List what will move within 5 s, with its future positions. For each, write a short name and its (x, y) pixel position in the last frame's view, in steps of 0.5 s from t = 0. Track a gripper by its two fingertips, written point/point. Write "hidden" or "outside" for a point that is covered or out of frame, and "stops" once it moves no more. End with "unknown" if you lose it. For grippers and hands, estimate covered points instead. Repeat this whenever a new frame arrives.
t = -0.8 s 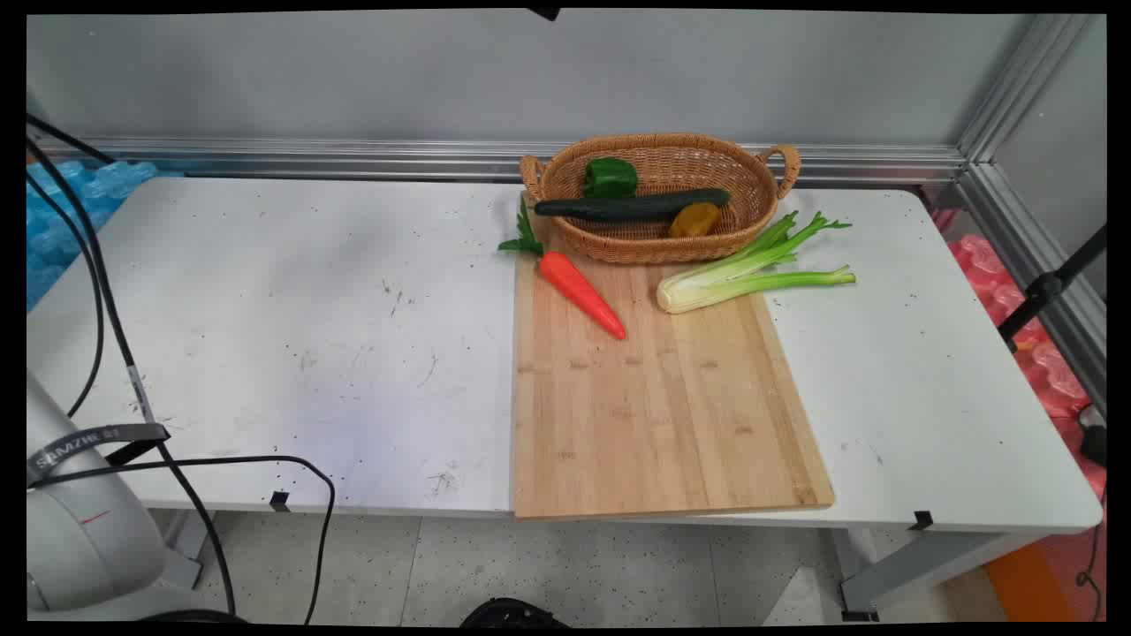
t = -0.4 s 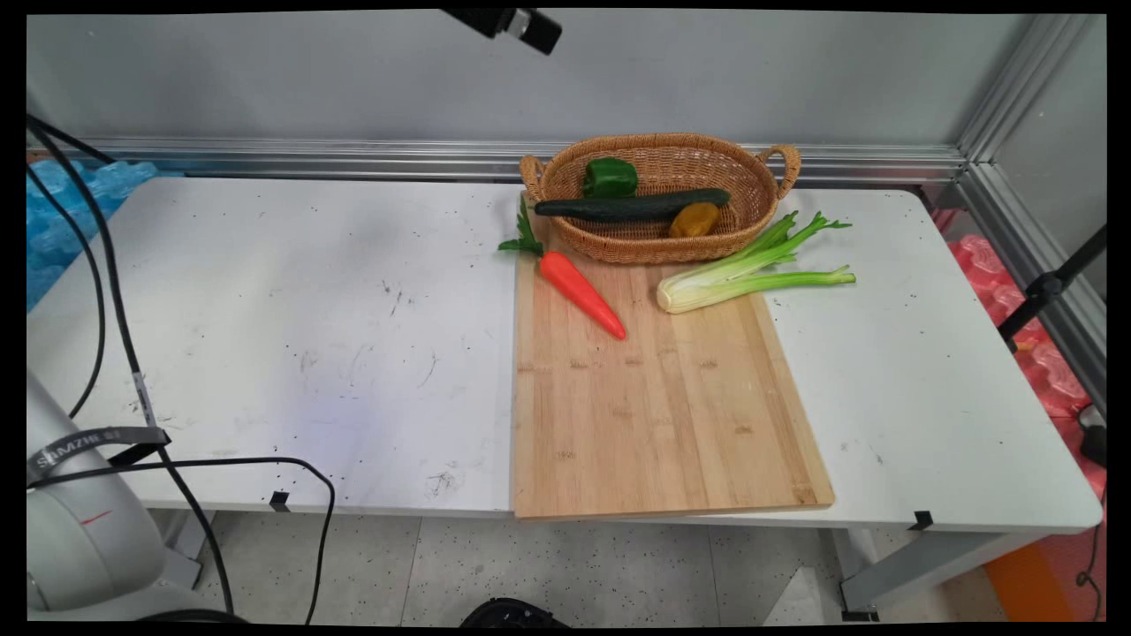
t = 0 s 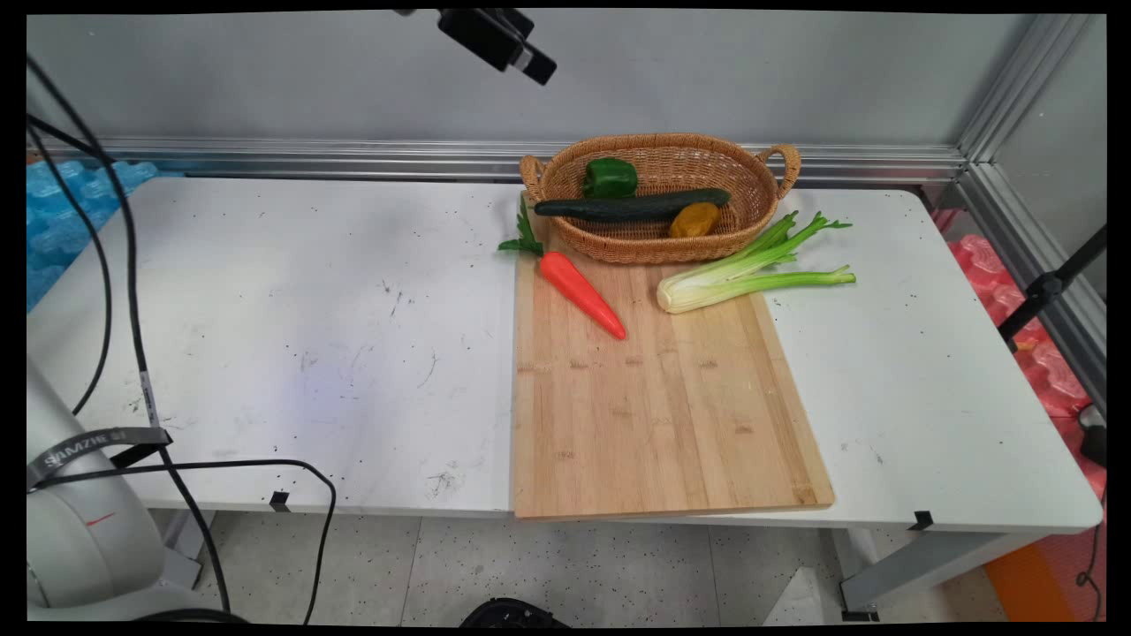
dark green cucumber: (633, 207) (633, 207) (633, 207) (633, 207) (633, 207) (633, 203) (633, 199) (634, 188) (637, 165) (640, 141) (651, 191)
robot gripper: (548, 72)/(527, 30) (561, 97)/(538, 57) (596, 140)/(571, 101) (621, 175)/(597, 142) (636, 203)/(624, 178) (636, 206)/(625, 181) (636, 208)/(626, 184) (638, 203)/(629, 178) (642, 181)/(633, 155) (647, 159)/(638, 132) (661, 208)/(651, 181)

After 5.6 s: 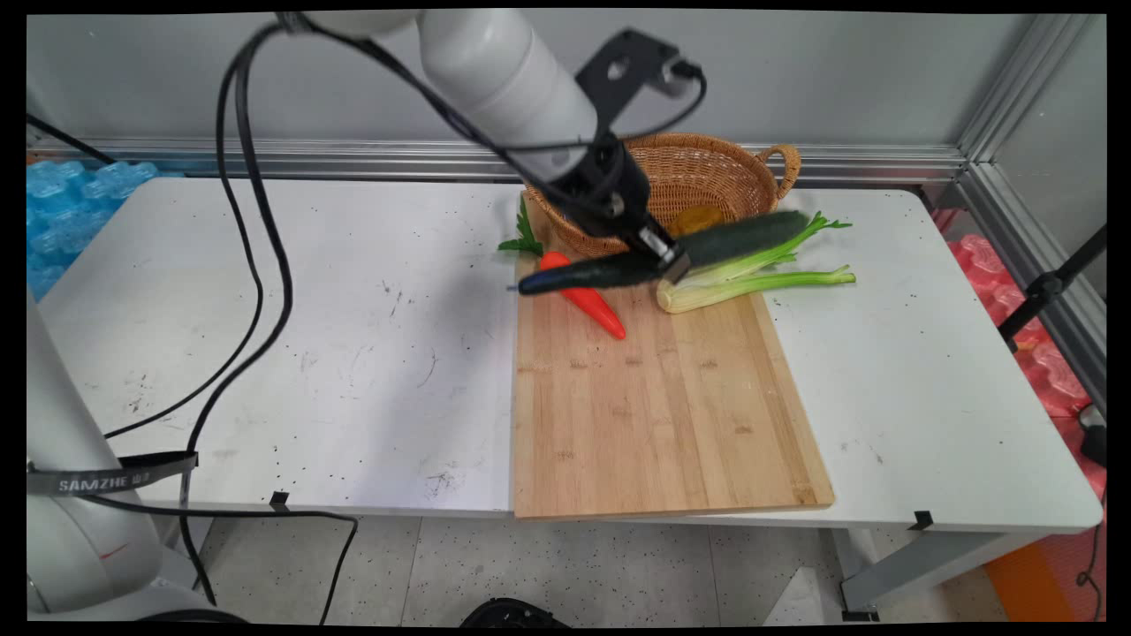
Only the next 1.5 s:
dark green cucumber: (666, 258) (657, 301) (649, 344) (642, 378)
robot gripper: (679, 274)/(668, 246) (668, 318)/(658, 288) (657, 362)/(648, 331) (649, 397)/(640, 366)

